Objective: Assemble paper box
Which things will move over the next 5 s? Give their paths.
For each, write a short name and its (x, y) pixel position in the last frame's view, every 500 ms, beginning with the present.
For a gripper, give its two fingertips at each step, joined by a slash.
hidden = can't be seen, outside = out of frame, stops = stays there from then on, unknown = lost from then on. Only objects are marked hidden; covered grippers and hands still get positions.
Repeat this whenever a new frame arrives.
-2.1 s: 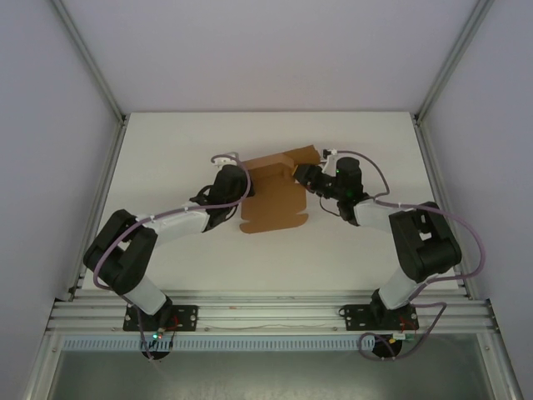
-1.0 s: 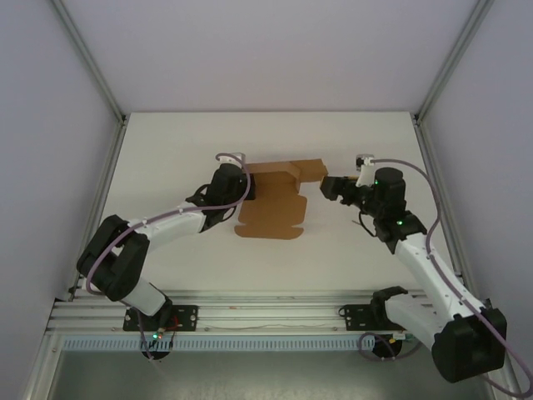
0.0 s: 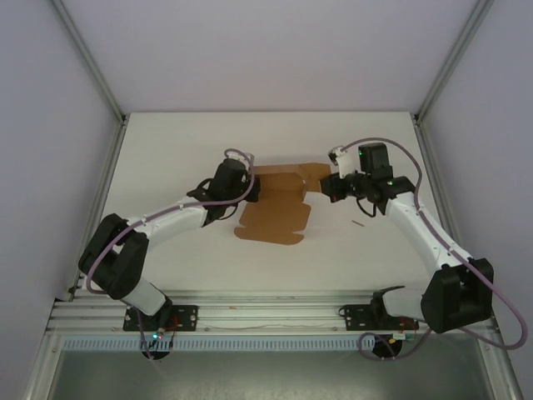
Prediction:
brown cardboard box: (276, 202) (278, 199) (280, 196) (281, 196) (280, 199) (277, 200) (274, 202) (272, 202) (273, 203) (286, 196) (297, 190)
robot's left gripper: (258, 178)/(260, 179) (261, 178)/(262, 178) (262, 175)/(263, 175) (260, 178)/(262, 178) (261, 177)/(263, 177) (261, 177)/(262, 177) (260, 177)/(262, 178) (260, 176)/(262, 176) (262, 178)/(263, 178) (263, 175)/(265, 175) (270, 175)/(271, 175)
robot's right gripper: (317, 183)/(317, 183) (315, 178)/(315, 178) (311, 178)/(313, 178) (313, 180)/(342, 169) (337, 177)/(358, 173) (307, 194)/(314, 185) (293, 195)/(300, 184) (290, 197)/(299, 182) (291, 202)/(300, 186) (299, 179)/(305, 174) (310, 170)/(312, 169)

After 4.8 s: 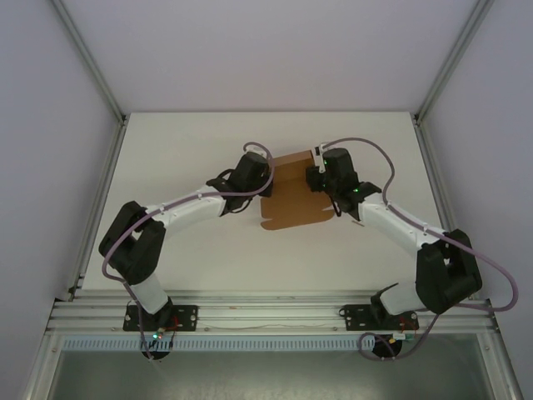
brown cardboard box: (295, 191) (300, 189) (300, 189) (301, 191) (299, 193) (298, 194) (291, 198) (278, 209) (264, 219) (265, 217) (268, 212)
robot's left gripper: (268, 175)/(270, 175) (272, 174)/(274, 174) (272, 175)/(274, 176) (274, 176)/(275, 176) (273, 175)/(274, 176) (275, 176)/(276, 176) (266, 175)/(268, 175) (257, 180)/(258, 181) (256, 200)/(257, 201) (262, 190)/(262, 193) (267, 168)/(276, 190)
robot's right gripper: (305, 171)/(311, 169) (312, 166)/(316, 165) (306, 166)/(314, 164) (313, 168)/(316, 167) (312, 167)/(325, 164) (317, 169)/(318, 168) (299, 178)/(327, 166) (322, 178)/(352, 171) (326, 189)/(355, 183) stops

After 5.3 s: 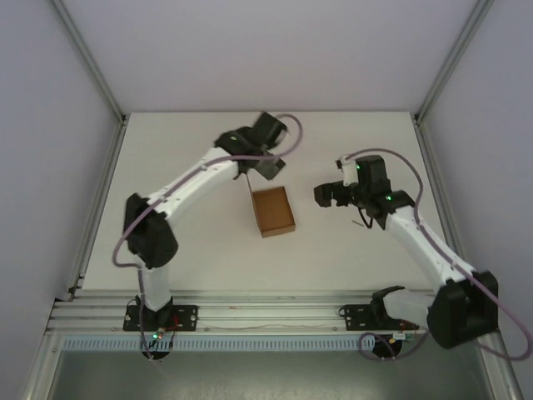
brown cardboard box: (271, 209) (271, 209) (254, 193) (256, 194) (257, 195) (257, 195) (257, 192) (259, 187) (262, 183) (265, 180) (268, 184)
robot's left gripper: (251, 139)/(274, 162) (193, 193)/(223, 193) (182, 194)/(213, 188) (182, 186)/(213, 180) (203, 178)/(231, 185) (218, 159)/(237, 178) (229, 175)/(229, 175) (234, 170)/(235, 170) (243, 164)/(244, 165) (247, 165)/(248, 165) (250, 174)/(251, 174)
robot's right gripper: (315, 194)/(339, 180) (268, 196)/(267, 171) (269, 189)/(269, 188) (276, 216)/(278, 215) (265, 208)/(291, 195) (277, 175)/(284, 148) (279, 177)/(279, 175) (280, 169)/(280, 169) (279, 165)/(279, 165) (280, 169)/(280, 169) (284, 175)/(284, 175)

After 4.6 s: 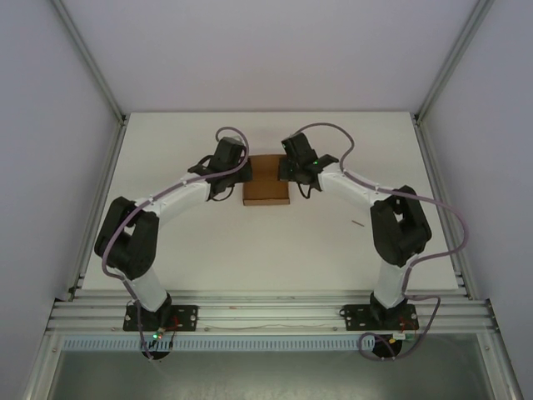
brown cardboard box: (266, 179) (268, 185) (270, 189) (271, 192) (272, 192) (272, 194) (276, 197) (277, 200) (274, 200) (272, 198) (277, 186)
robot's left gripper: (248, 165)/(248, 165) (250, 175)/(251, 175) (253, 188)/(253, 188) (240, 196)/(261, 199) (224, 172)/(251, 168) (251, 185)/(265, 183) (256, 186)/(264, 184) (256, 185)/(260, 185) (255, 186)/(257, 185) (254, 185)/(255, 185) (240, 163)/(259, 170)
robot's right gripper: (280, 170)/(281, 169) (284, 176)/(284, 176) (287, 187)/(287, 187) (289, 197)/(290, 197) (290, 198)/(290, 198) (287, 203)/(296, 200) (288, 220)/(313, 208) (293, 190)/(319, 188) (280, 192)/(298, 195) (277, 188)/(282, 191) (285, 177)/(290, 182)

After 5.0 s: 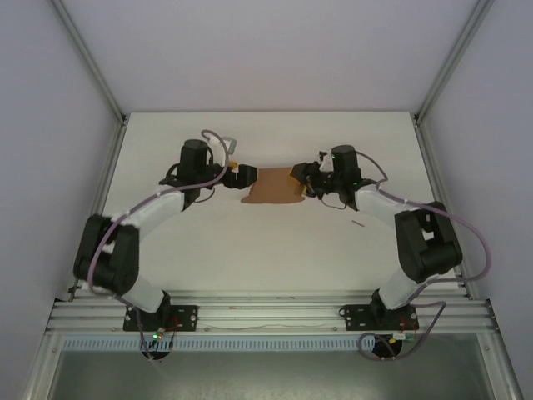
brown cardboard box: (277, 186) (281, 182) (285, 179) (288, 179) (283, 193) (278, 204) stops
robot's left gripper: (240, 162)/(259, 170) (265, 177)/(273, 209) (265, 175)/(268, 189) (265, 172)/(267, 182) (261, 198)/(262, 207) (263, 205)/(265, 213) stops
robot's right gripper: (285, 177)/(290, 182) (296, 173)/(299, 182) (293, 173)/(296, 183) (294, 167)/(301, 192) (328, 155)/(349, 152) (301, 193)/(308, 176) (301, 196)/(306, 181) (297, 188)/(298, 185) stops

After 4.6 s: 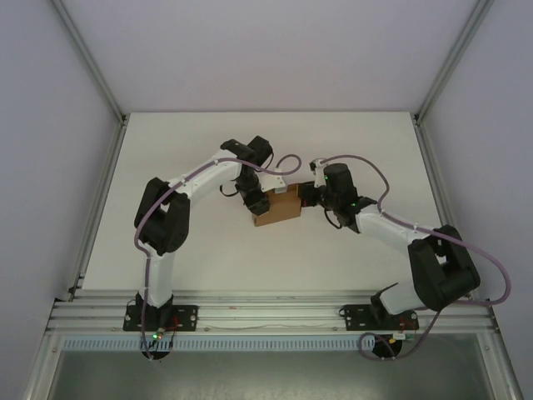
robot's left gripper: (263, 204)/(266, 211) (264, 203)/(267, 210) (265, 203)/(267, 210) (265, 203)/(267, 210) (263, 202)/(265, 209) (261, 203)/(263, 210) (261, 203)/(264, 210) (262, 203)/(265, 210) (267, 187)/(273, 205) (248, 193)/(253, 200) (250, 194)/(251, 195)

